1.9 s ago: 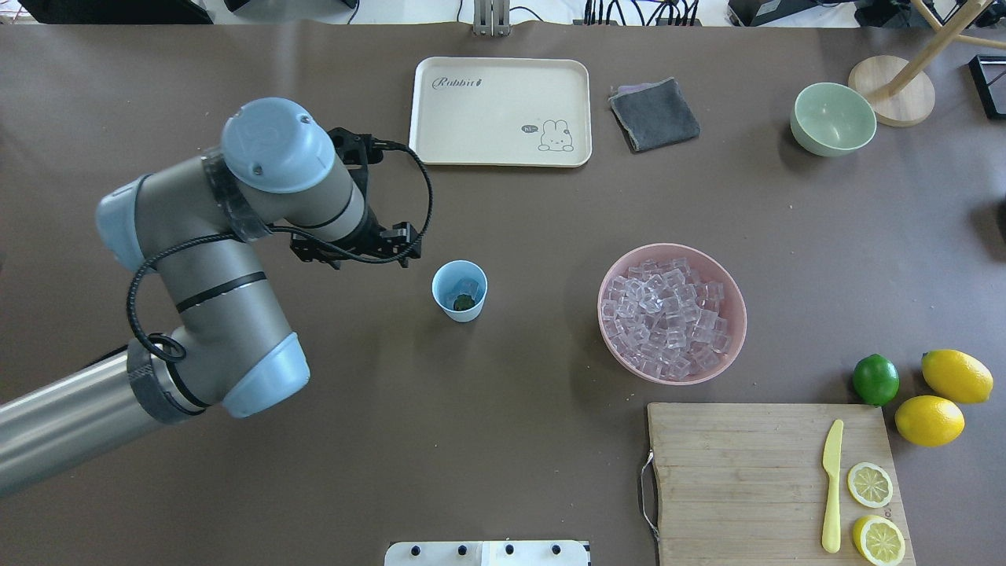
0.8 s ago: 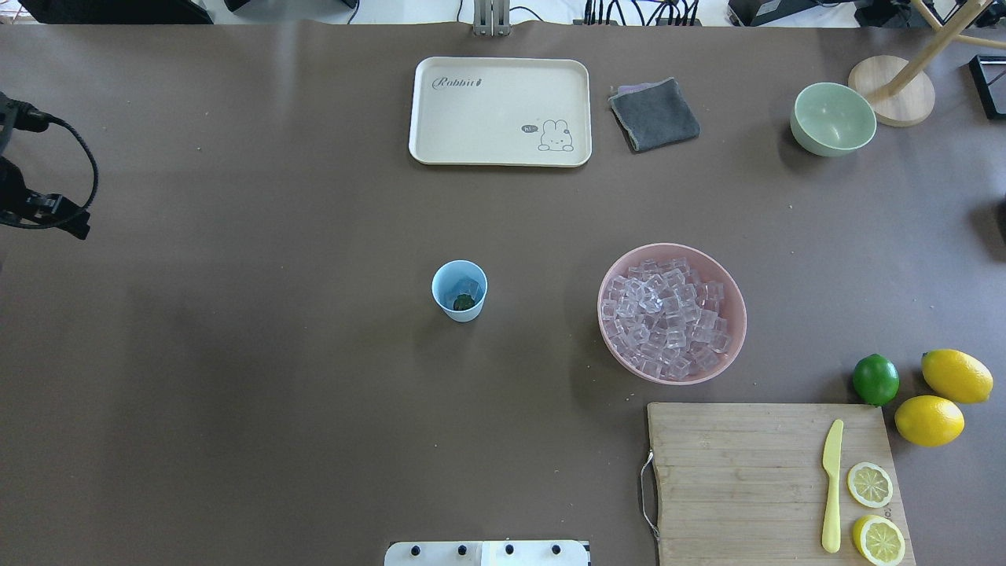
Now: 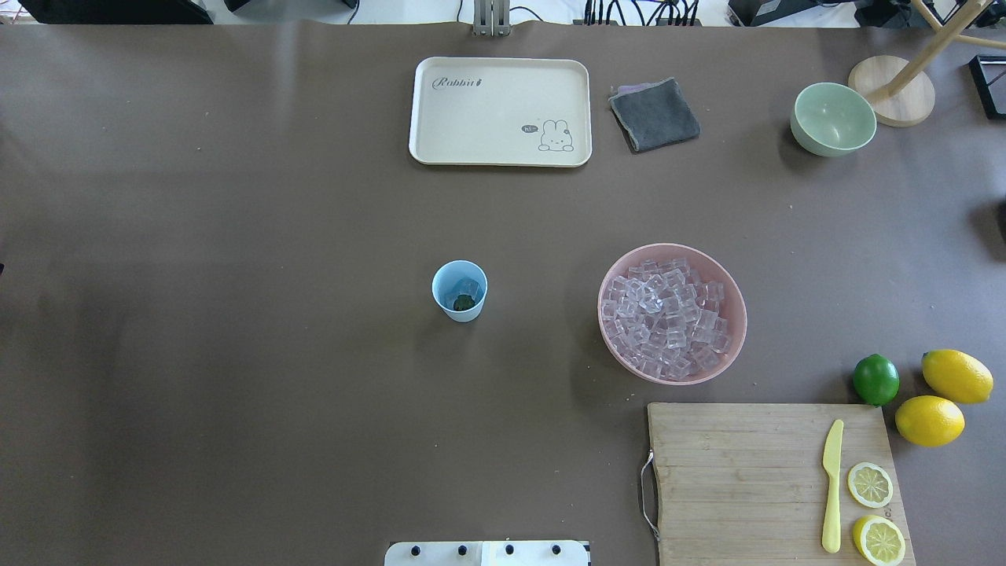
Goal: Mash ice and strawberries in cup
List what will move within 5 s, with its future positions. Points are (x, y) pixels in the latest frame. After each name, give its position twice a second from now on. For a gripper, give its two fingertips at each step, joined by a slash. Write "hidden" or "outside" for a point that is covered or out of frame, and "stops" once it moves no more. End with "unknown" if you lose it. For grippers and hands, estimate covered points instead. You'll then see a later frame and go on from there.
steel muddler with black tip: hidden hidden hidden hidden hidden hidden (33, 248) (117, 180) (236, 151) (367, 178) (399, 170)
robot's left gripper: outside outside outside outside outside outside (27, 232)/(42, 235) (134, 143)/(148, 142) (236, 121)/(250, 121) (380, 147)/(394, 154) (415, 136)/(429, 144)

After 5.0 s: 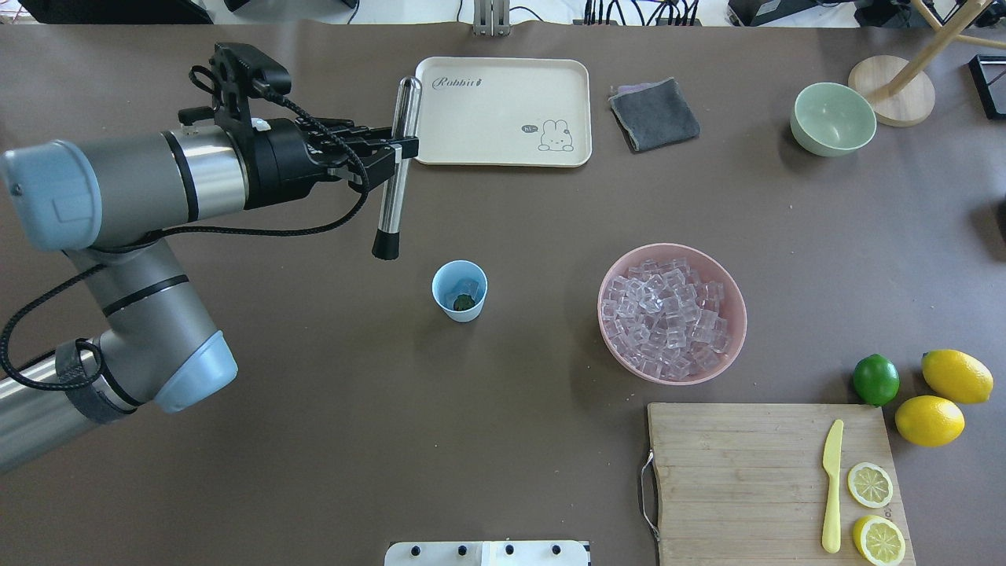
steel muddler with black tip: (398, 170) (420, 174) (443, 182) (457, 241) (458, 241) (459, 237) (461, 232) (454, 226) (352, 224) (249, 221) (153, 219)
robot's left gripper: (413, 134)/(427, 143) (436, 130)/(451, 140) (447, 181)/(462, 192) (455, 211)/(469, 223) (458, 189)/(473, 201) (457, 206)/(471, 218) (462, 201)/(477, 213) (463, 193)/(478, 206) (412, 106)/(428, 117) (306, 139)/(321, 145) (154, 191)/(171, 192)

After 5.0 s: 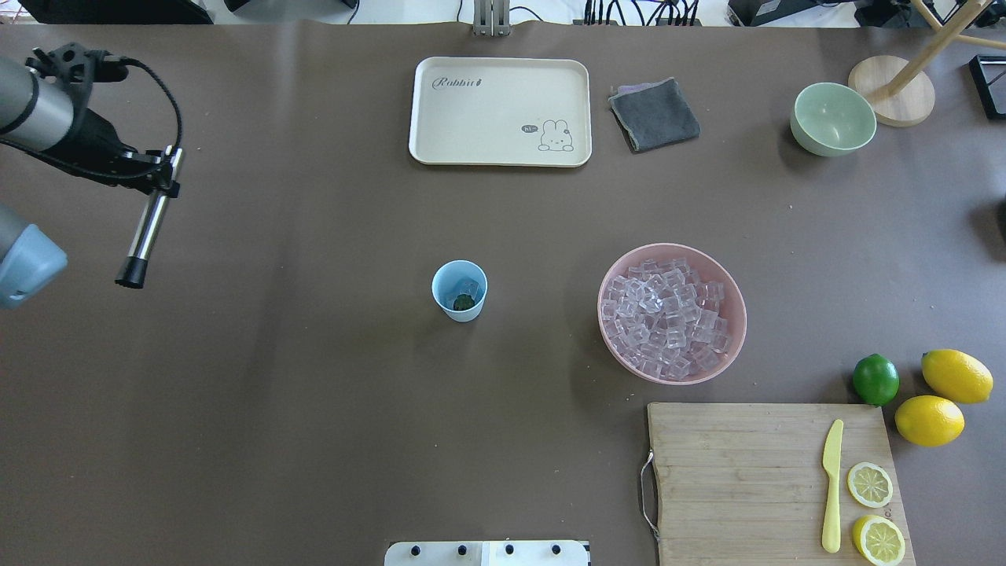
robot's left gripper: (164, 189)/(181, 190) outside outside outside outside outside outside outside outside outside outside

